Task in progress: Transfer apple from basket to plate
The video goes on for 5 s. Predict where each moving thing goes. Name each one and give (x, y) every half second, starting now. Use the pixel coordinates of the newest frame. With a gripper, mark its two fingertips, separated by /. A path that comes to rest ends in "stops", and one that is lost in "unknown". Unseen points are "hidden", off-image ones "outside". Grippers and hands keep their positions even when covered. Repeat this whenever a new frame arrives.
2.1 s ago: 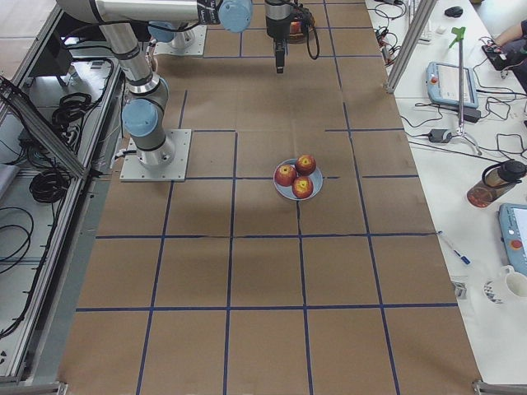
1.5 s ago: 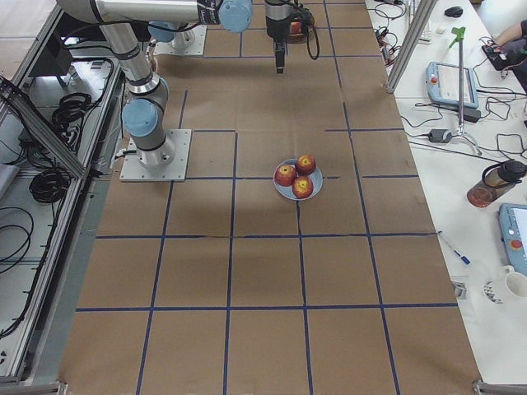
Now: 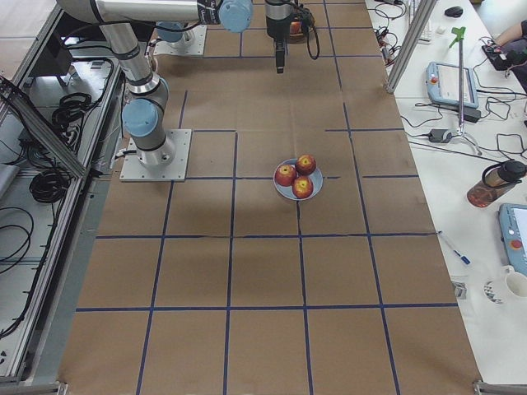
red-yellow apple: (295, 27) (295, 27) (295, 27) (295, 27) (295, 27) (295, 27) (295, 27) (295, 26) (296, 30) (296, 43) (293, 73)
robot's left gripper: outside outside outside/(287, 3) (297, 2)/(292, 14) (299, 13)/(294, 24) (300, 20)/(295, 30) (297, 25)/(293, 34) (299, 23)/(296, 29) (300, 23)/(299, 29) (301, 41)/(301, 48) (297, 74)/(297, 81)

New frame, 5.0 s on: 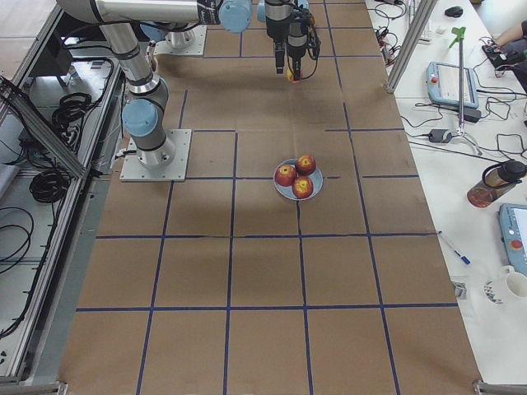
red-yellow apple: (293, 75) (289, 84) stops
robot's left gripper: (297, 75)/(297, 82) (293, 84)/(293, 91) (293, 84)/(293, 92) (296, 75)/(296, 89) (297, 49)/(297, 62) (286, 7)/(284, 19) outside outside stops
robot's right gripper: (279, 56)/(280, 73) (279, 57)/(280, 73) (279, 57)/(280, 74) (279, 57)/(280, 74) (279, 57)/(279, 74) (279, 57)/(279, 74) (281, 55)/(281, 72) (289, 45)/(289, 59) (296, 54)/(297, 67) (297, 69)/(297, 82) (294, 79)/(294, 92)

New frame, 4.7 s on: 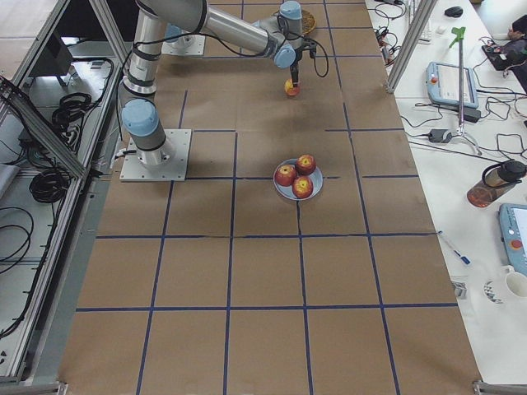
red-yellow apple: (292, 86) (293, 85) (295, 83) (299, 92) (303, 104) (303, 126) (304, 148) (304, 163) (302, 165) stops
robot's right gripper: (295, 76)/(296, 88) (292, 82)/(293, 94) (294, 86)/(294, 93) (300, 82)/(299, 89) (302, 106)/(303, 114) (299, 139)/(300, 150) (301, 156)/(303, 167) (300, 161)/(302, 172) (298, 163)/(300, 173) (299, 157)/(303, 176) (301, 131)/(305, 151)

